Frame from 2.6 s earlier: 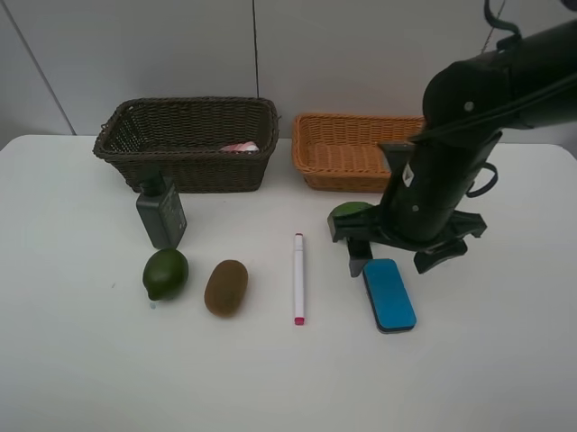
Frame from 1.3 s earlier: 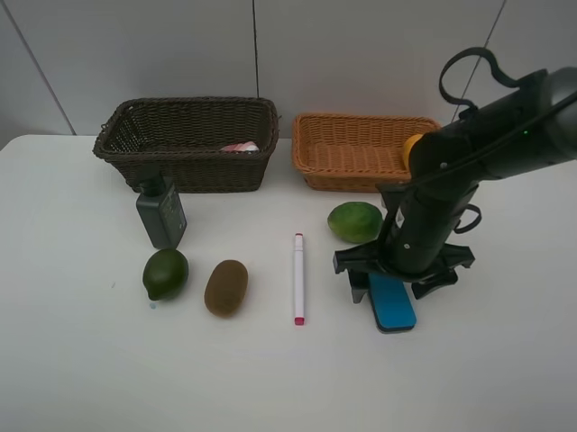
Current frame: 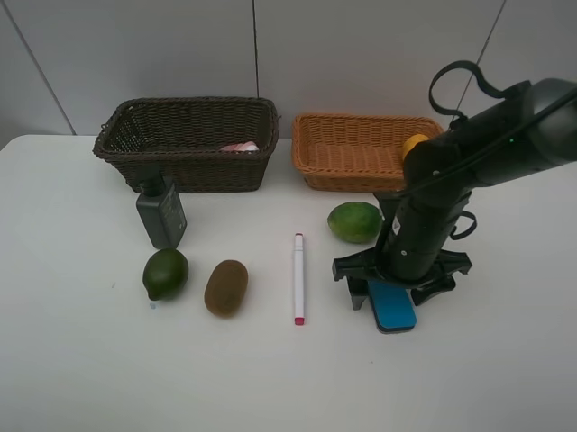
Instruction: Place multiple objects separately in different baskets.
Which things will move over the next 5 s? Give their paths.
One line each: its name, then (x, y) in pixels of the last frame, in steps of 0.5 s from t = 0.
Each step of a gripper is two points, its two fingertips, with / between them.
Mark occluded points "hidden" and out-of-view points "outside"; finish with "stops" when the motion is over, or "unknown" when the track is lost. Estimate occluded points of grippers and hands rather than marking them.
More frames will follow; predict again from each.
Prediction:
blue board eraser: (389, 295) (387, 296) (389, 296) (391, 273) (373, 180) (355, 87) (291, 54) (255, 86) (239, 99) (231, 105) (221, 127)
right gripper: (357, 309)/(417, 304) (368, 309)/(408, 305) (369, 309)/(410, 305) (372, 287)/(414, 283) (354, 193)/(397, 192) (337, 100)/(379, 100) (275, 66)/(313, 63) (239, 98)/(273, 92) (225, 114)/(257, 107) (218, 116)/(256, 110) (217, 119)/(269, 111)

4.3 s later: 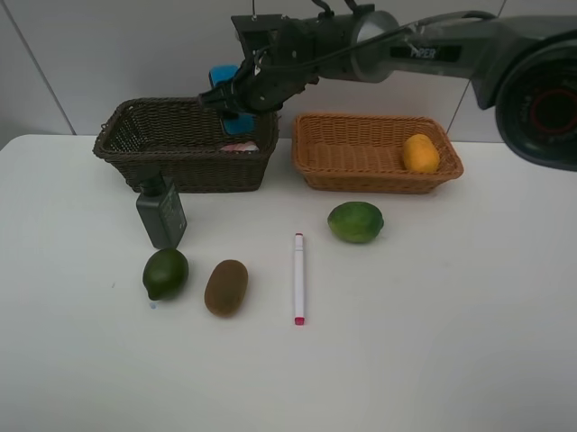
blue board eraser: (231, 100) (231, 115) (203, 150) stops
right gripper: (219, 115)/(250, 109) (217, 119)/(267, 111) (217, 120)/(270, 111) (228, 107)/(281, 95) (257, 93)/(313, 77) (288, 117)/(347, 102) (308, 167)/(367, 154) (329, 217)/(377, 194) (345, 231)/(372, 199) (350, 238)/(365, 206) (350, 245)/(364, 212)

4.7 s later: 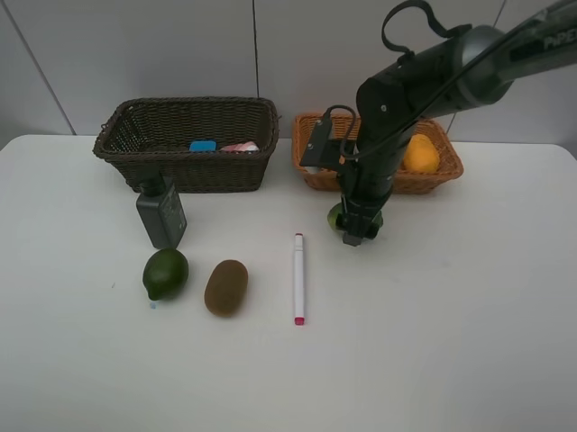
light green fruit: (355, 220) (355, 222) (354, 223) (356, 223) (363, 213) (395, 141) (377, 81) (379, 102) (372, 125) (367, 135) (357, 136)
right gripper: (351, 244)/(364, 211) (349, 246)/(363, 213) (348, 248)/(362, 215) (352, 249)/(362, 215) (359, 239)/(369, 204) (389, 172)/(409, 134) (357, 106)/(397, 86) (359, 109)/(399, 103) (353, 125)/(393, 123) (348, 134)/(387, 133) (347, 136)/(393, 133)

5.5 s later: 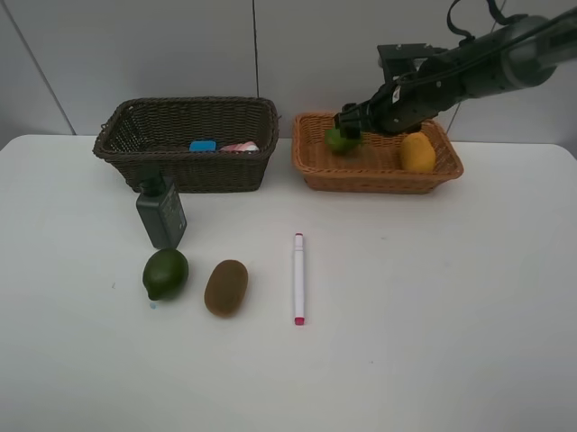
light green fruit: (343, 139) (349, 141) (353, 144) stops
right gripper: (347, 138)/(403, 132) (347, 138)/(403, 132) (347, 138)/(403, 132) (353, 135)/(411, 128) (367, 117)/(429, 108) (419, 63)/(488, 52) (501, 26)/(555, 16) outside outside outside outside

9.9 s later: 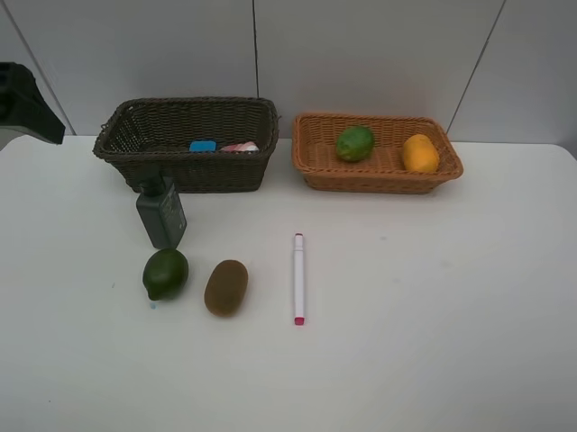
dark rectangular bottle: (160, 210) (160, 210) (160, 210) (160, 210) (160, 210) (160, 210) (160, 210) (160, 210) (160, 210) (159, 207) (151, 121)
left gripper: (0, 142)/(61, 141) (63, 146)/(129, 147) (84, 162)/(150, 171) (100, 178)/(163, 189) (121, 193)/(179, 202) (136, 200)/(191, 209) (134, 203)/(185, 212) (137, 208)/(178, 215) (142, 216)/(171, 220) (141, 213)/(170, 218) (126, 121)/(163, 129)

